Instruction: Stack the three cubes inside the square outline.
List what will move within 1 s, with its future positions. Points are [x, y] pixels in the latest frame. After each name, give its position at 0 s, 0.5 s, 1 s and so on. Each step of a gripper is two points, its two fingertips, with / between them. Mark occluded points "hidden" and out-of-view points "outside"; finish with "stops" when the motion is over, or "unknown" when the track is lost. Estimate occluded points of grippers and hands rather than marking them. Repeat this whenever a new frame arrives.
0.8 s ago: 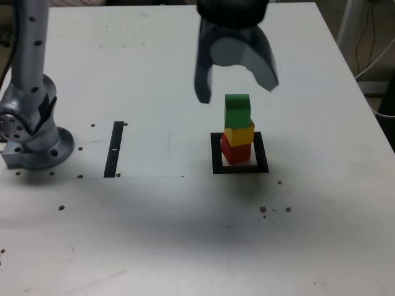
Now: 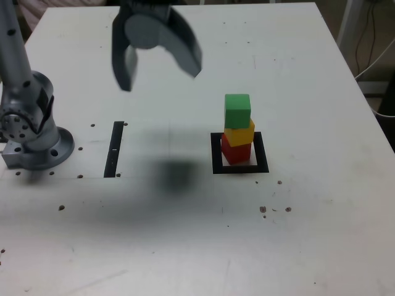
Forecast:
gripper: [196, 95]/[134, 84] [166, 132]/[109, 122] [126, 147]/[71, 131]

